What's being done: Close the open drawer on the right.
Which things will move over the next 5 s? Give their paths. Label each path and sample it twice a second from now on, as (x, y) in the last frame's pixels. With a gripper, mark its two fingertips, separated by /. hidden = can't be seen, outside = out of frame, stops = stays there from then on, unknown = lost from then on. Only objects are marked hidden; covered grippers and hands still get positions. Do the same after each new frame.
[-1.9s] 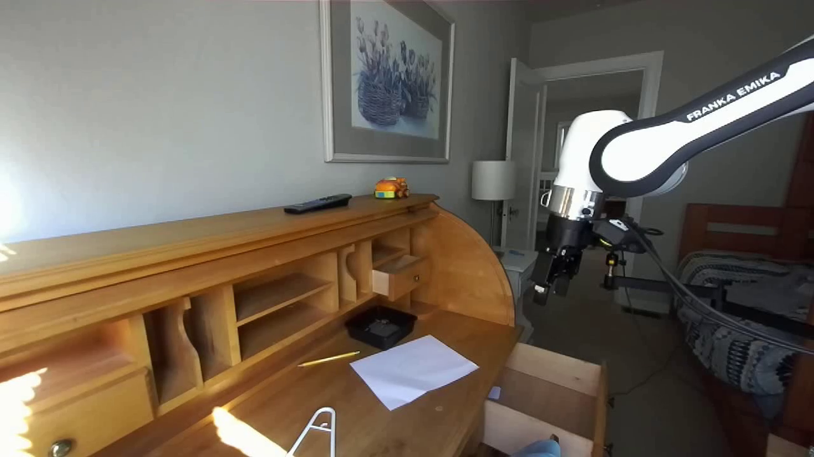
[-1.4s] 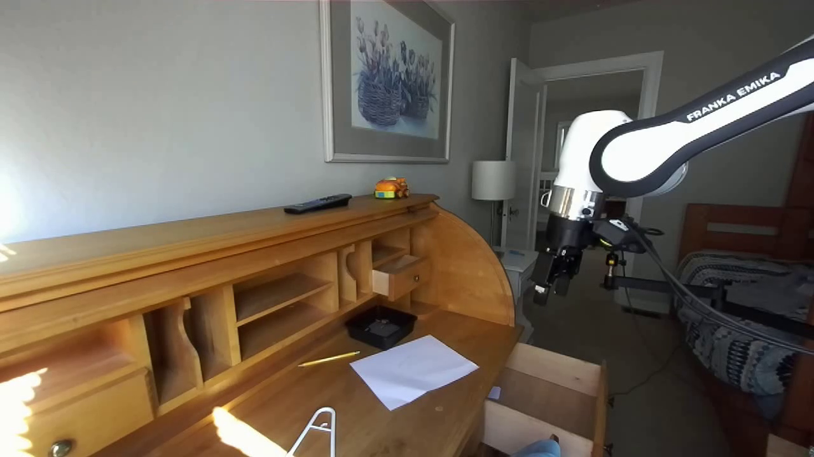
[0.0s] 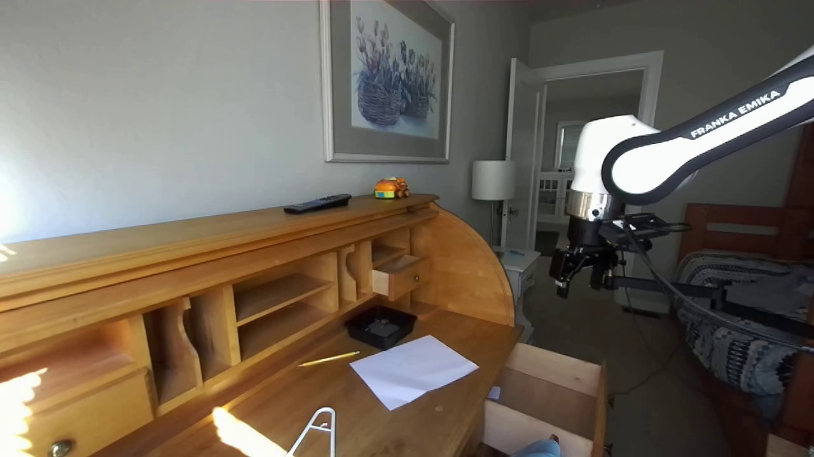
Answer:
gripper: (593, 287)/(563, 295) (605, 315)/(566, 314) (607, 330)/(568, 321) (613, 361)/(573, 349) (625, 391)/(583, 379) (628, 398)/(586, 387) (622, 401)/(581, 388) (626, 409)/(585, 395) (610, 415)/(571, 398) (605, 420)/(568, 400) (600, 419)/(564, 397)

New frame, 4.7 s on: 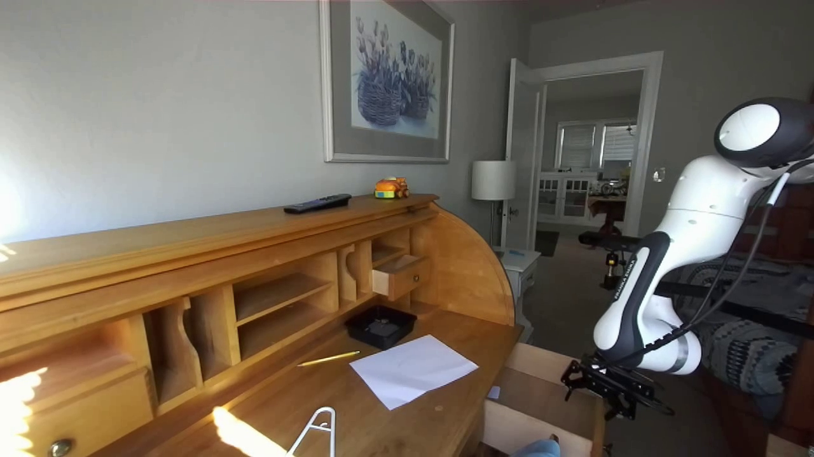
large wooden drawer: (543, 406) (538, 405) (531, 403) (523, 400) stops
gripper: (605, 421)/(568, 400) (599, 418)/(563, 396) (589, 406)/(556, 386) (563, 377)/(534, 360) (569, 378)/(538, 361) (605, 377)/(567, 368) (620, 375)/(588, 375) (623, 372)/(595, 375) (624, 375)/(606, 388) (608, 391)/(601, 410) (599, 395)/(593, 415)

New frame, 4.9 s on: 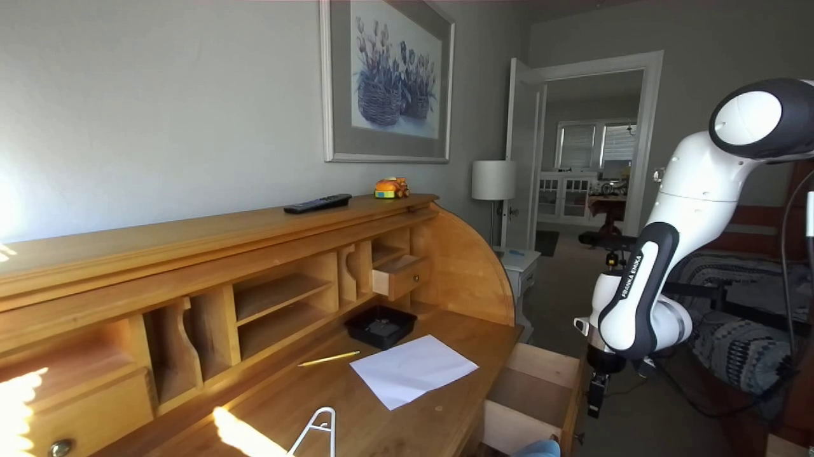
large wooden drawer: (523, 400) (523, 400) (522, 400) (521, 400) (505, 395) (487, 389) (472, 384) (460, 380) stops
gripper: (599, 395)/(593, 415) (601, 396)/(595, 416) (592, 403)/(589, 424) (585, 402)/(582, 423) (566, 392)/(562, 414) (547, 384)/(541, 405) (528, 379)/(520, 398) (515, 370)/(505, 387) (510, 374)/(499, 391) (527, 367)/(517, 385) (549, 398)/(541, 417)

